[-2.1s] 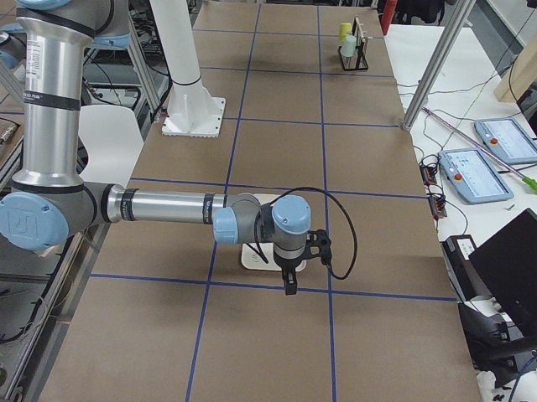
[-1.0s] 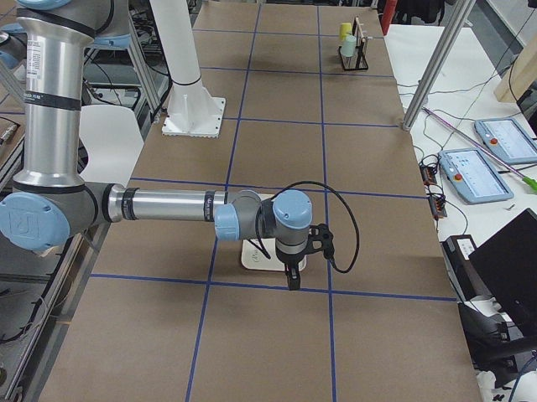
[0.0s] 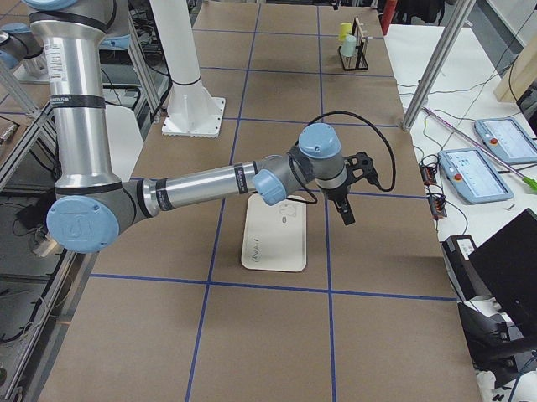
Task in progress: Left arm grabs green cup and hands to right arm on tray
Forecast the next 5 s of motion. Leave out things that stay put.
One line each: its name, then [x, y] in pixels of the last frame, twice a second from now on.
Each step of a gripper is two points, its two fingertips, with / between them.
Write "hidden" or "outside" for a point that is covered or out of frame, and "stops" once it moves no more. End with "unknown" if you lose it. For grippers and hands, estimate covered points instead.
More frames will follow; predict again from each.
pale green cup: [348, 46] [348, 46] [348, 46] [348, 46] [348, 46] [348, 46] [349, 45] [350, 43] [350, 41] [348, 30] [346, 17]
robot's left gripper: [346, 4]/[338, 11] [350, 25]/[345, 31] [358, 29]/[354, 37] [357, 35]/[353, 44] [355, 38]/[351, 46] [355, 39]/[350, 48] [354, 40]/[350, 48] [354, 41]/[350, 48] [356, 37]/[352, 44] [355, 23]/[352, 29] [348, 8]/[345, 14]
robot's right gripper: [338, 197]/[349, 222] [341, 178]/[351, 201] [340, 175]/[349, 199] stops

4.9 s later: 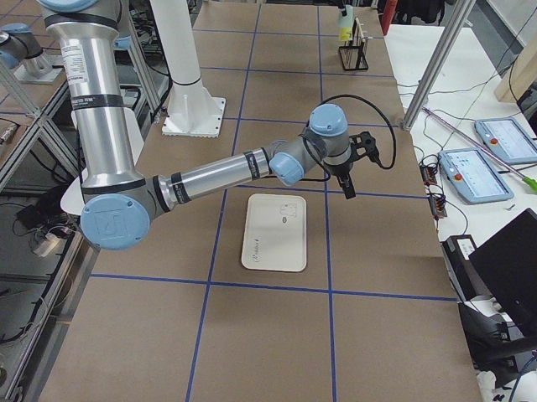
pale green cup: [346, 17] [344, 19] [342, 20] [334, 21] [326, 22] [316, 22] [305, 23] [298, 23] [295, 23] stops
robot's left gripper: [349, 9]/[346, 15] [349, 7]/[347, 12] [346, 18]/[345, 20] [341, 22]/[340, 20] [329, 21]/[328, 14] [319, 19]/[318, 9] [310, 24]/[309, 13] [303, 25]/[302, 14] [301, 25]/[299, 14] [297, 24]/[295, 12] [296, 25]/[293, 10]
robot's right gripper: [340, 172]/[349, 195] [342, 154]/[348, 178] [341, 116]/[346, 140] [333, 83]/[337, 108] [318, 53]/[323, 78] [297, 28]/[303, 51] [290, 13]/[296, 35] [290, 9]/[296, 31] [290, 8]/[295, 28] [291, 8]/[295, 24] [293, 13]/[294, 18]

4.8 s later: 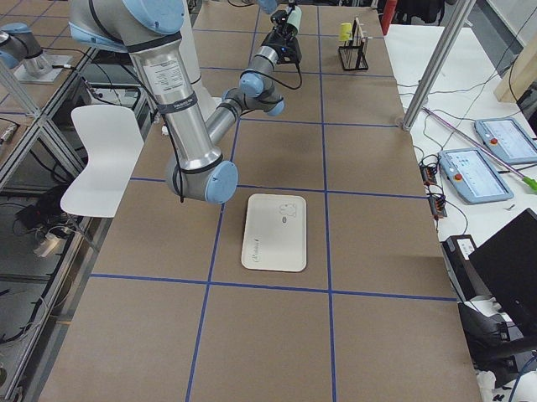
pale green cup: [292, 22] [292, 24] [298, 36] [314, 66] [328, 100] [341, 135] [339, 160] [336, 184] [323, 193] [300, 202] [289, 210]
robot's left gripper: [296, 24]/[294, 11] [297, 26]/[294, 9] [300, 24]/[296, 7] [306, 34]/[304, 20] [323, 51]/[322, 45] [336, 41]/[334, 45] [338, 16]/[334, 23] outside/[326, 3] outside stops
robot's right gripper: [291, 10]/[295, 22] [293, 14]/[293, 15] [296, 22]/[296, 23] [315, 55]/[315, 56] [332, 96]/[332, 97] [344, 129]/[344, 130] [344, 160]/[344, 161] [334, 181]/[334, 182] [320, 189]/[320, 190] [300, 198]/[300, 199] [283, 204]/[283, 205]

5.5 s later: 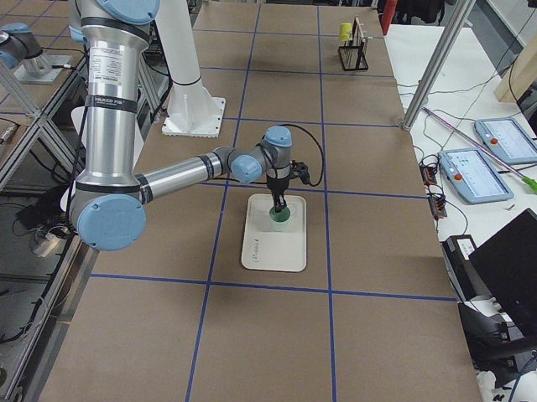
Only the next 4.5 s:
robot's right gripper: [277, 208]/[279, 212] [285, 189]/[291, 207] [306, 194]/[313, 214] [302, 230]/[311, 255] [272, 267]/[277, 296] [262, 275]/[264, 306] stops

